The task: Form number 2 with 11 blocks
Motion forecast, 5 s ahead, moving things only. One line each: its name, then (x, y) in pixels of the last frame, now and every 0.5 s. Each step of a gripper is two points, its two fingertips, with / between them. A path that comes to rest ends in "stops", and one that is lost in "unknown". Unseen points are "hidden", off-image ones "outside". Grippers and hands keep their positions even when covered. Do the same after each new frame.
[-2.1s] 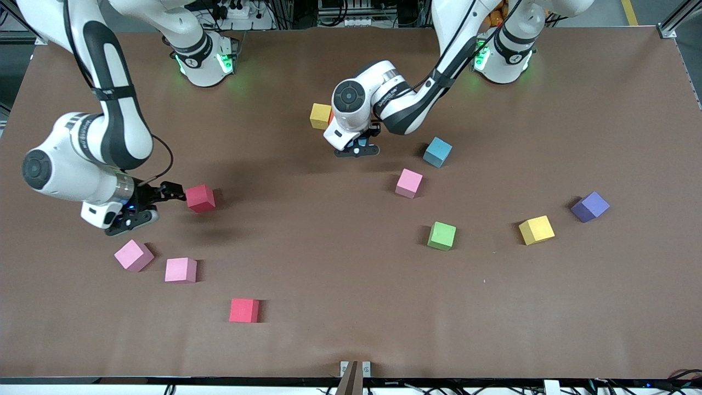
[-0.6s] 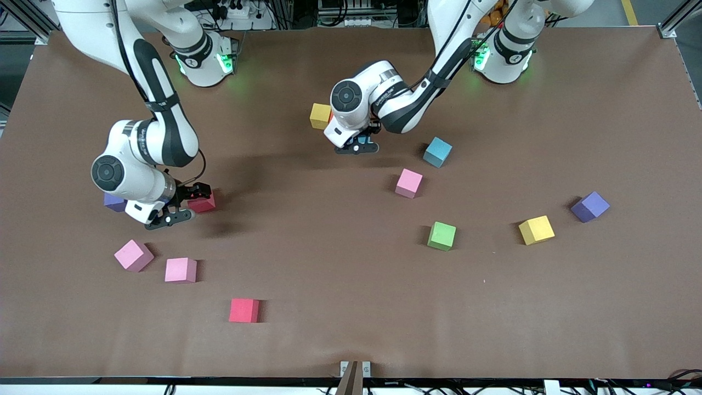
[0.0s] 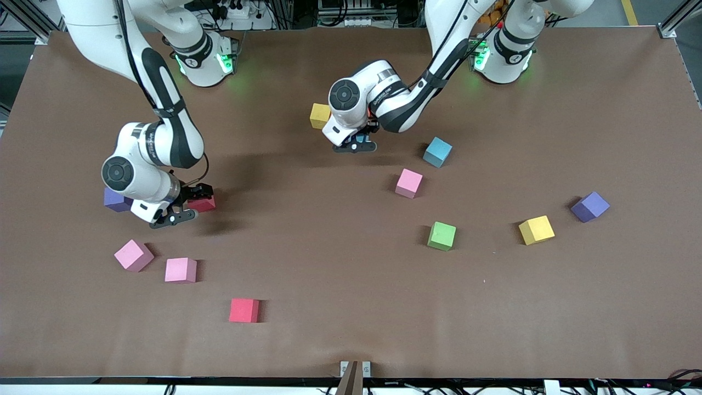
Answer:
crimson block: (200, 199) (200, 199) (206, 201) (235, 201) (277, 194) (319, 181) (344, 170) (352, 159) (356, 155) stops
robot's left gripper: (350, 133)/(365, 132) (347, 133)/(369, 132) (343, 132)/(370, 131) (341, 126)/(370, 126) (374, 147)/(406, 147) (416, 169)/(449, 169) (442, 191)/(475, 193) (442, 211)/(474, 215) (440, 220)/(471, 224) (434, 224)/(465, 229) (431, 229)/(462, 235)
robot's right gripper: (182, 203)/(209, 196) (189, 202)/(207, 197) (193, 203)/(210, 198) (218, 206)/(235, 200) (266, 192)/(283, 188) (309, 178)/(326, 176) (335, 167)/(352, 168) (343, 158)/(360, 160) (348, 155)/(365, 157) stops

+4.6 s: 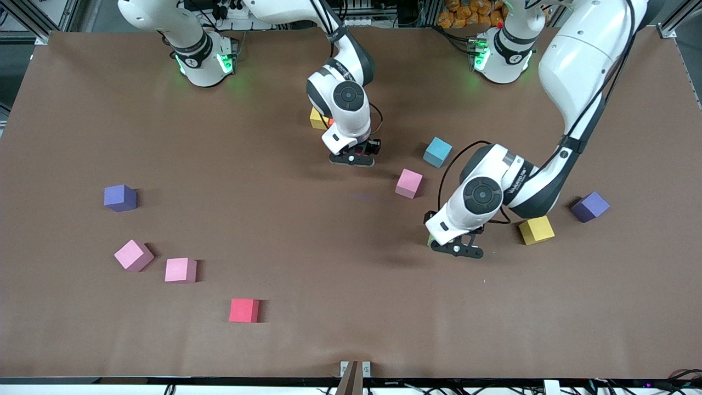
green block: (442, 236) hidden hidden hidden hidden (449, 229) (437, 211) (417, 196) (402, 189) (387, 183) (366, 169)
robot's left gripper: (434, 225)/(465, 230) (431, 230)/(461, 235) (425, 231)/(455, 237) (429, 233)/(458, 238) (432, 233)/(450, 237) (434, 222)/(455, 226) (426, 209)/(447, 215) (406, 194)/(426, 202) (395, 183)/(412, 196) (381, 169)/(394, 184) (360, 149)/(367, 166)
robot's right gripper: (351, 153)/(367, 155) (351, 153)/(367, 154) (350, 153)/(367, 154) (343, 152)/(369, 154) (342, 152)/(370, 155) (342, 154)/(371, 157) (310, 182)/(340, 177) (275, 213)/(303, 197) (254, 239)/(276, 214) (239, 265)/(256, 236) (239, 292)/(253, 262)

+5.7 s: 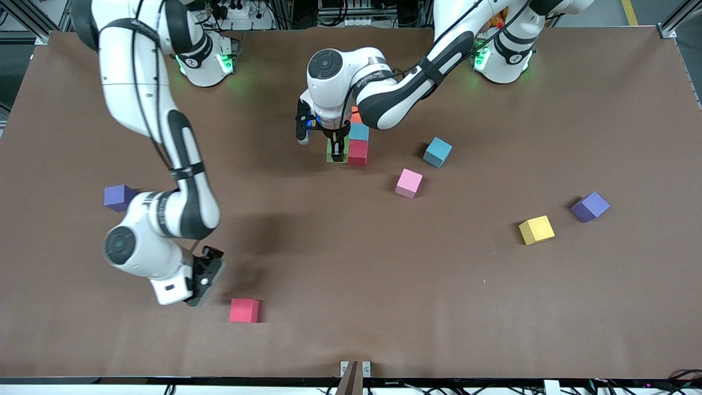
pink block: hidden (181, 270) (181, 270) (181, 270) (181, 270) (181, 270) (182, 270) (188, 272) (200, 269) (214, 261) (221, 255)
robot's right gripper: (204, 294)/(222, 266) (179, 284)/(203, 262) (152, 278)/(180, 263) (156, 274)/(184, 266) (159, 272)/(186, 267) (166, 274)/(193, 272) (173, 274)/(193, 273) (177, 275)/(193, 273) (195, 277)/(211, 273) (206, 265)/(222, 259) (214, 258)/(229, 252)

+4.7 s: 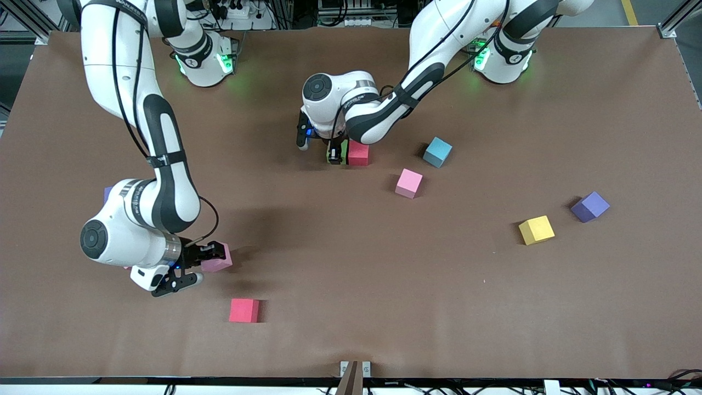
pink block: (216, 258) (226, 254) (230, 252) (234, 252) (240, 249) (245, 246) (249, 244) hidden hidden hidden (301, 176)
robot's left gripper: (339, 144)/(338, 160) (340, 145)/(339, 161) (340, 145)/(339, 161) (336, 138)/(339, 162) (333, 138)/(336, 163) (330, 136)/(332, 161) (343, 134)/(349, 160) (394, 134)/(412, 160) (474, 157)/(508, 178) (520, 178)/(557, 194) (488, 192)/(520, 208)
robot's right gripper: (209, 262)/(224, 256) (218, 257)/(234, 250) (223, 256)/(239, 249) (226, 256)/(242, 248) (230, 255)/(245, 246) (239, 249)/(253, 237) (245, 246)/(256, 232) (274, 231)/(283, 215) (286, 212)/(293, 196) (295, 195)/(299, 179) (301, 182)/(303, 167)

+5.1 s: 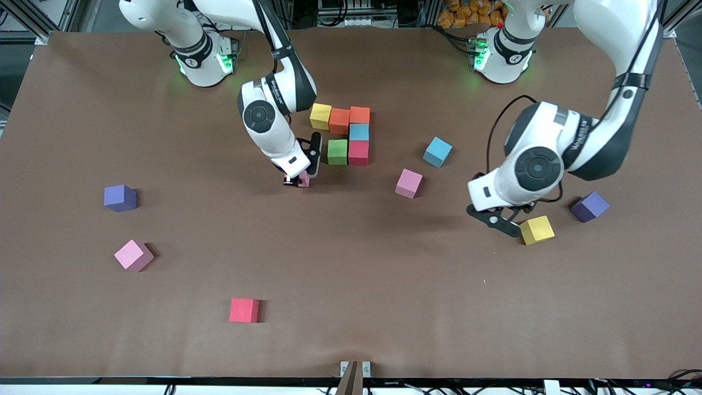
pink block: (301, 176) (308, 164) (313, 159) (315, 157) stops
robot's left gripper: (480, 189)/(512, 204) (440, 176)/(472, 186) (418, 169)/(450, 180) (410, 163)/(440, 175) (408, 162)/(438, 173) (411, 164)/(441, 174) (404, 166)/(434, 175) (396, 168)/(425, 176) (396, 173)/(423, 182) stops
robot's right gripper: (299, 181)/(301, 165) (308, 167)/(310, 152) (312, 162)/(315, 147) (317, 159)/(320, 144) (318, 160)/(322, 145) (319, 159)/(323, 145) (318, 162)/(324, 141) (317, 162)/(324, 138) (320, 152)/(327, 127) (311, 155)/(319, 129) (269, 188)/(285, 162)

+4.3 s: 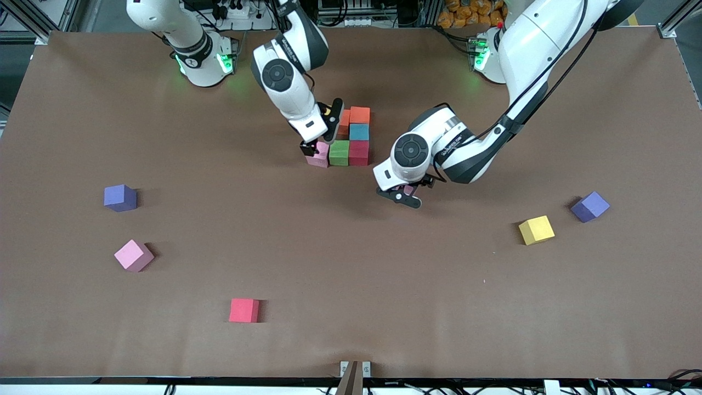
pink block: (407, 187) (406, 188) (405, 190) (404, 192) (375, 187) (348, 180) (334, 177) (323, 175) stops
robot's left gripper: (394, 173)/(421, 183) (395, 174)/(422, 183) (399, 178)/(417, 185) (394, 186)/(411, 191) (361, 184)/(380, 188) (335, 178)/(354, 181) (323, 178)/(342, 180) (308, 176)/(327, 179) stops
robot's right gripper: (317, 151)/(324, 125) (289, 171)/(301, 146) (242, 208)/(264, 185) (218, 225)/(246, 210) (213, 238)/(242, 234) (222, 272)/(252, 269) (220, 309)/(251, 305) (224, 314)/(254, 311) (232, 311)/(261, 310) (230, 313)/(253, 312) (234, 310)/(252, 311)

